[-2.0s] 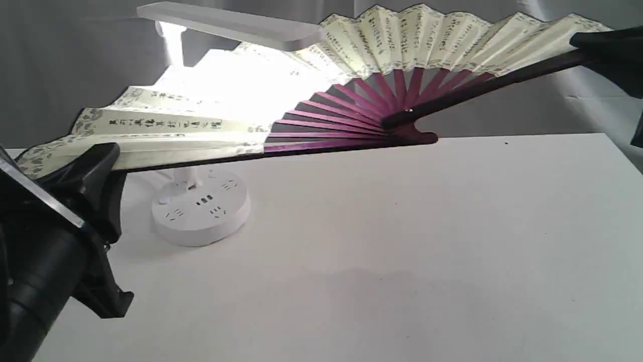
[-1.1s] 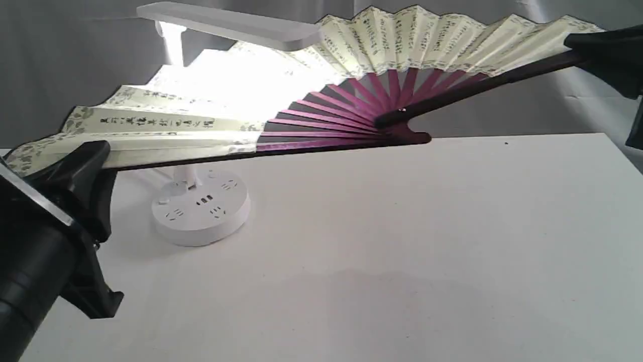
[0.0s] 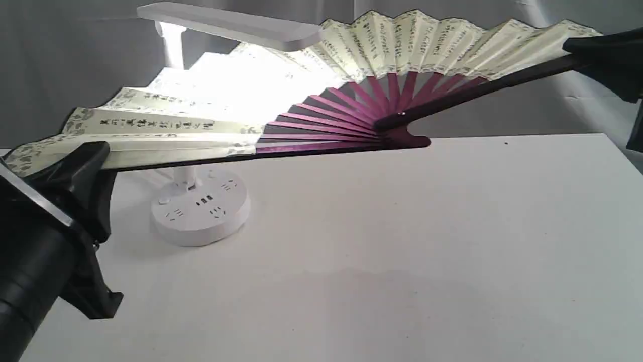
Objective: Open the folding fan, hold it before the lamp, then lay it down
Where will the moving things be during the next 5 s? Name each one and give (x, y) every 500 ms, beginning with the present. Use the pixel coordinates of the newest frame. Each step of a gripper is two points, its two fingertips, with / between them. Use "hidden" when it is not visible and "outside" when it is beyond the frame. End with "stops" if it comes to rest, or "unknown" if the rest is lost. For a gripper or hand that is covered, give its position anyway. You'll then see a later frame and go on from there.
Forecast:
paper folding fan: (312, 92) (313, 95) (331, 130) (349, 166) (368, 202) (387, 229) (391, 232) (393, 238) (394, 243) (389, 244) (388, 246)
robot's left gripper: (102, 151)/(100, 148) (104, 154)/(102, 151) (125, 188)/(123, 185) (129, 203)/(128, 200) (166, 255)/(166, 253) (216, 268)/(215, 266) (237, 262)/(237, 261) (242, 274)/(242, 270) (240, 292)/(244, 244) (233, 294)/(242, 245) (227, 297)/(259, 257)
robot's right gripper: (566, 50)/(564, 58) (565, 53)/(563, 60) (559, 79)/(559, 87) (558, 103)/(558, 111) (565, 146)/(568, 154) (579, 189)/(582, 197) (573, 217)/(575, 224) (575, 217)/(578, 227) (573, 219)/(591, 253) (580, 231)/(608, 277) (567, 220)/(589, 266)

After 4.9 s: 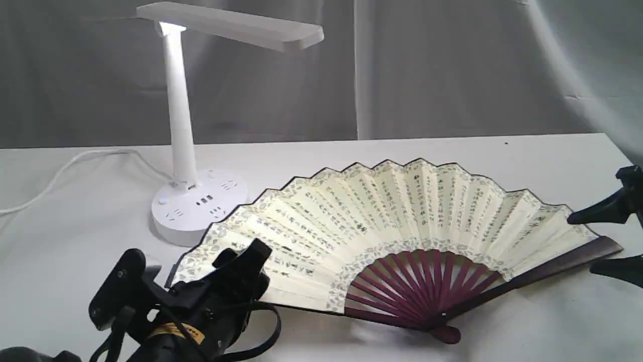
robot's left gripper: (230, 295)/(259, 254) (203, 315)/(247, 280) (194, 302)/(242, 273) (143, 327)/(179, 311) (67, 297)/(67, 297) (59, 284)/(59, 284) (34, 301)/(34, 301) (14, 275)/(14, 275) outside outside outside
robot's right gripper: (568, 220)/(590, 266) (564, 220)/(585, 265) (532, 212)/(554, 249) (493, 220)/(524, 240) (539, 250)/(581, 252) (598, 263)/(624, 262) (621, 303)/(621, 303) outside outside outside outside

